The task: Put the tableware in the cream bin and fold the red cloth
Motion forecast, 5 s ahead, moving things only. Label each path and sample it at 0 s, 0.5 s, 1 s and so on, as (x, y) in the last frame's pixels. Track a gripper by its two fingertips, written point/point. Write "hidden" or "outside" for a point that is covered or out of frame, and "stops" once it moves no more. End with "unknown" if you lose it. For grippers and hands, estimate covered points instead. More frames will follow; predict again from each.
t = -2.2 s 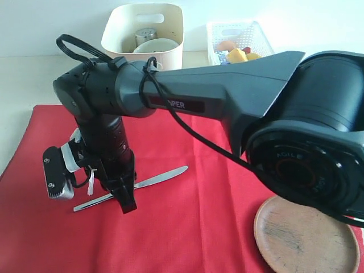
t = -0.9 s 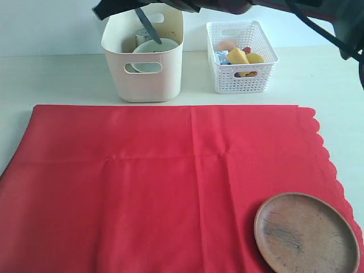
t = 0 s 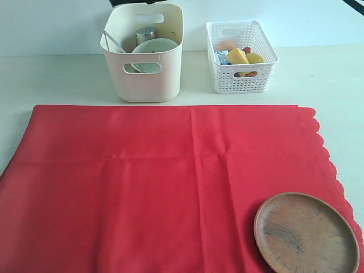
brown wooden plate: (307, 236) (307, 236) (307, 236) (307, 236) (307, 236) (307, 236) (307, 236) (275, 220) (250, 206) (233, 195) (231, 194)
robot's right gripper: outside outside (223, 10)/(223, 10) (293, 56)/(293, 56) (350, 165)/(350, 165) (338, 179)/(339, 178) (316, 196)/(348, 190) (312, 218)/(329, 215) (271, 171)/(272, 171) (267, 164)/(267, 164) (248, 174)/(268, 174)

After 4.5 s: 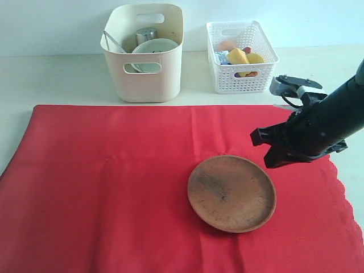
brown wooden plate: (231, 194) (231, 194) (220, 192) (183, 91) (154, 23) (140, 22) (149, 36) (147, 45) (144, 45) stops
robot's right gripper: (267, 164)/(267, 164) (246, 174)/(265, 174) (244, 181)/(252, 181) (218, 85)/(222, 87) (186, 7)/(189, 9) (170, 14)/(173, 16) (168, 10)/(182, 19) (189, 9)/(199, 11) (239, 26)/(239, 26) (203, 138)/(203, 138) (195, 168)/(195, 168)

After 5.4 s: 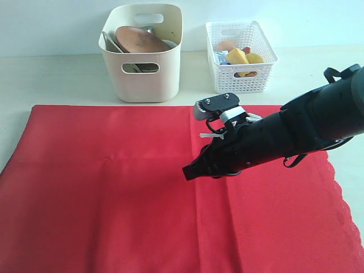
red scalloped cloth: (175, 193) (175, 193) (161, 192) (148, 190) (145, 185) (168, 182) (205, 182) (207, 191) stops
robot's left gripper: outside outside/(37, 164) (29, 171)/(33, 171) outside (25, 112)/(27, 112) (144, 96)/(147, 98) (263, 135)/(266, 137) (223, 134)/(263, 175) (198, 205)/(199, 206) (197, 214)/(197, 215) (148, 215)/(149, 216)
robot's right gripper: (193, 169)/(193, 169) (193, 169)/(193, 169) (193, 169)/(193, 169) (199, 171)/(200, 171) (199, 172)/(199, 171) (234, 89)/(234, 89) (307, 30)/(307, 30) (297, 49)/(298, 49) (234, 141)/(234, 141) (256, 153)/(256, 153) (276, 159)/(276, 159)

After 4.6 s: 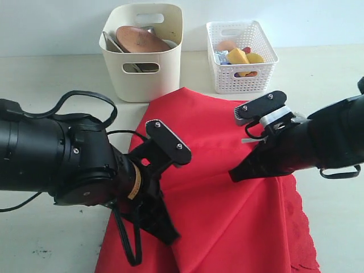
robot's left gripper: (173, 211)/(174, 212) (149, 214)/(150, 214) (220, 245)/(220, 246) (183, 244)/(183, 245) (180, 238)/(181, 239) (187, 224)/(188, 225) outside (148, 195)/(148, 196) (145, 231)/(146, 232) (159, 128)/(160, 129) (122, 101)/(123, 101)
robot's right gripper: (256, 161)/(256, 161) (289, 146)/(289, 146) (287, 117)/(287, 117) (301, 113)/(302, 113) (302, 112)/(302, 112) (302, 112)/(302, 112) (305, 111)/(306, 111) (248, 135)/(248, 135) (256, 161)/(257, 161) (258, 163)/(258, 163) (261, 161)/(261, 161)

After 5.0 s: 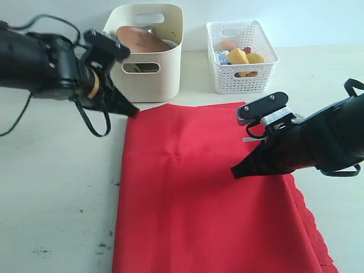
red scalloped cloth: (213, 195) (213, 195) (217, 193) (265, 186) (294, 183) (312, 183) (328, 182) (339, 177) (349, 164) (351, 166) (345, 147)
robot's left gripper: (122, 101)/(123, 101) (46, 83)/(47, 83) (28, 157)/(29, 158) (29, 158)/(29, 159) (30, 158)/(31, 158) (31, 158)/(31, 159) (32, 164)/(33, 165) stops
robot's right gripper: (261, 161)/(261, 161) (203, 154)/(203, 154) (195, 175)/(195, 175) (263, 164)/(263, 164) (315, 122)/(315, 122) (291, 144)/(291, 144) outside (341, 120)/(341, 120) (345, 137)/(345, 137) outside outside

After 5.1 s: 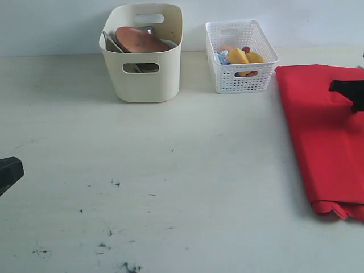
red scalloped cloth: (343, 142) (340, 136) (340, 136) (336, 124) (332, 113) (329, 104) stops
robot's left gripper: (32, 167)/(32, 167) (32, 167)/(33, 167) (31, 167)/(31, 168) (31, 167)/(31, 168) (28, 168)/(29, 169) (26, 169)/(26, 170) (24, 168)/(24, 168) outside outside outside outside
robot's right gripper: (358, 109)/(358, 110) (342, 95)/(342, 95) outside (334, 99)/(335, 99) (349, 81)/(350, 81) outside outside stops

